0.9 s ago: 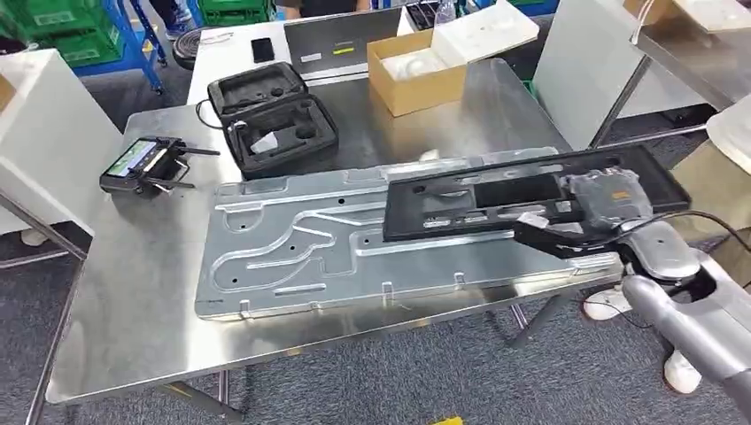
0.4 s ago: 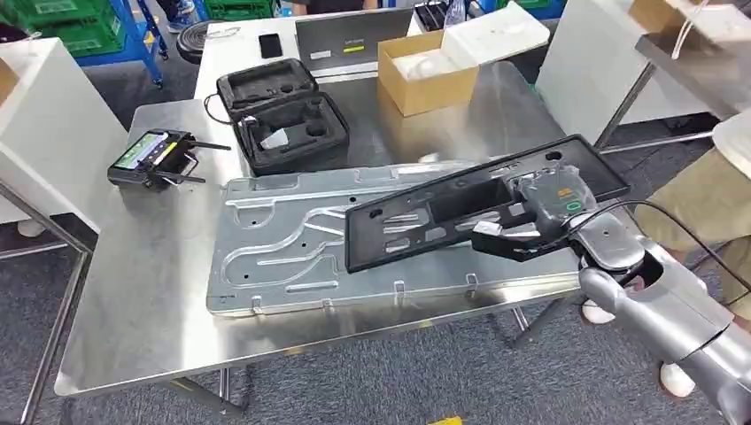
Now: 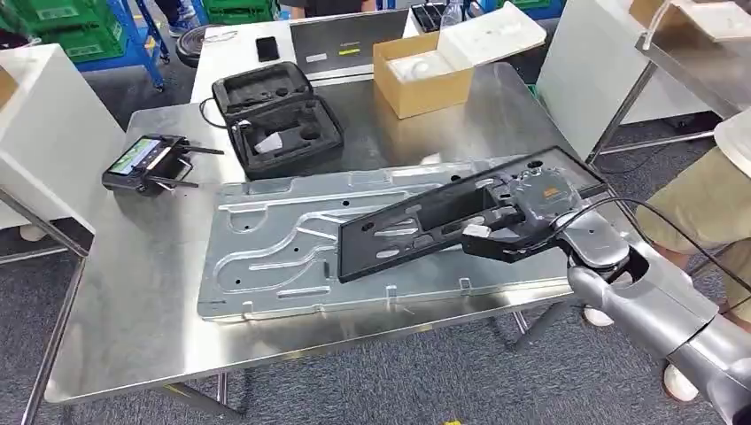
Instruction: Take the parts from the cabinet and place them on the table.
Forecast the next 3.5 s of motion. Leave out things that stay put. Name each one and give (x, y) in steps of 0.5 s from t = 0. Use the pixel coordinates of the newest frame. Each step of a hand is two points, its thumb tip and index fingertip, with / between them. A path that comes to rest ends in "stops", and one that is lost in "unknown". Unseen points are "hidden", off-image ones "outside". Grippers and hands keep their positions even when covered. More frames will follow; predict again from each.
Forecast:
black plastic panel with cutouts: (462, 209) (439, 216) (438, 209) (431, 186) (435, 162) (428, 140) (432, 123) (418, 109)
right robot hand: (496, 217)/(494, 187) (489, 225)/(493, 164) (499, 227)/(502, 166) (498, 224)/(505, 164) (493, 218)/(514, 163) (498, 238)/(512, 187) (495, 296)/(507, 244) (483, 363)/(485, 316)
person's hand: outside outside outside outside outside outside (583, 13)/(574, 20) (609, 45)/(595, 56)

